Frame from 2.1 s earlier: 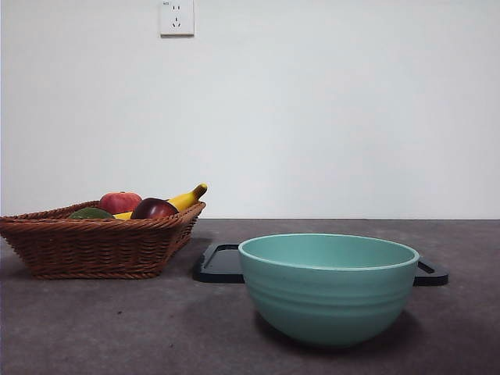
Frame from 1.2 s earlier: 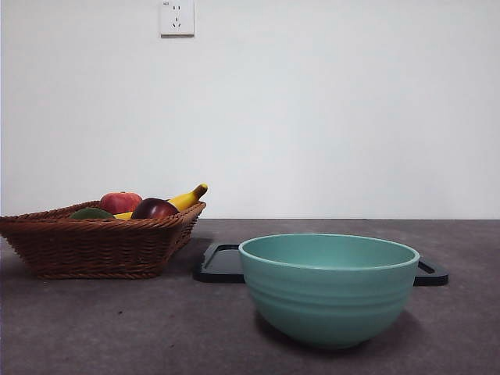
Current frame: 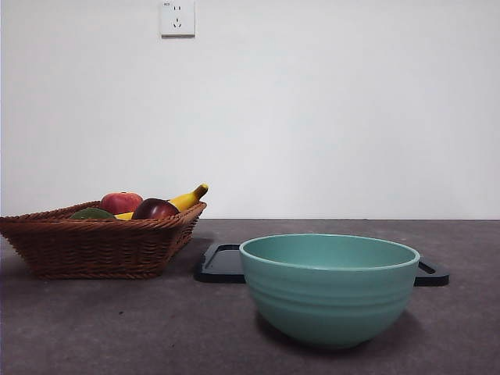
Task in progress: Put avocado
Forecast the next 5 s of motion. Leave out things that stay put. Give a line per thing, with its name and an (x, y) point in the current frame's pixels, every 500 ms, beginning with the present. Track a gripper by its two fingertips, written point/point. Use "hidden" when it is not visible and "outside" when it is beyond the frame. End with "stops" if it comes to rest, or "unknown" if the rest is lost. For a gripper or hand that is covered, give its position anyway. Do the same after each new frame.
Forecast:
green avocado: (91, 227) (91, 227) (91, 227) (90, 227) (89, 227) (110, 163) (194, 64) (300, 142) (314, 255) (319, 278) (319, 287)
left gripper: outside (16, 148)/(93, 99) (37, 171)/(112, 136) (59, 207)/(124, 190) (66, 237)/(115, 232) (96, 186)/(139, 181) (188, 106)/(237, 88) (285, 186)/(352, 175) (297, 293)/(364, 296) (298, 311)/(368, 315) (288, 262)/(383, 259)

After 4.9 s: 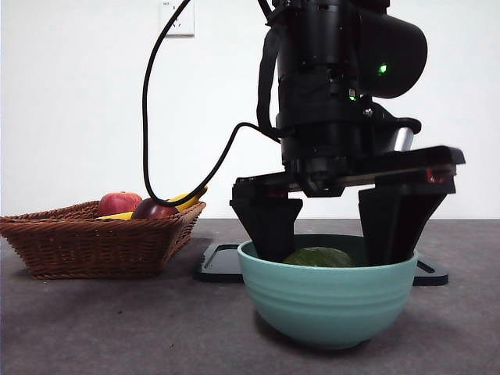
green avocado: (319, 287) (321, 288) (321, 288) (321, 288) (321, 288) (321, 288) (313, 268) (308, 237) (305, 235) (298, 236) (298, 236)
teal bowl: (328, 289) (329, 290) (329, 290) (329, 290) (329, 290) (329, 290) (328, 270) (318, 237) (302, 237) stops
left gripper: (287, 306)/(381, 312) (288, 164)/(387, 142) outside outside outside outside outside outside outside outside outside
right gripper: outside outside outside outside (438, 81)/(498, 95) (374, 216)/(448, 230) (371, 269)/(406, 275) (358, 239)/(365, 240) (336, 228)/(351, 230) (339, 154)/(400, 160) (442, 88)/(483, 99)

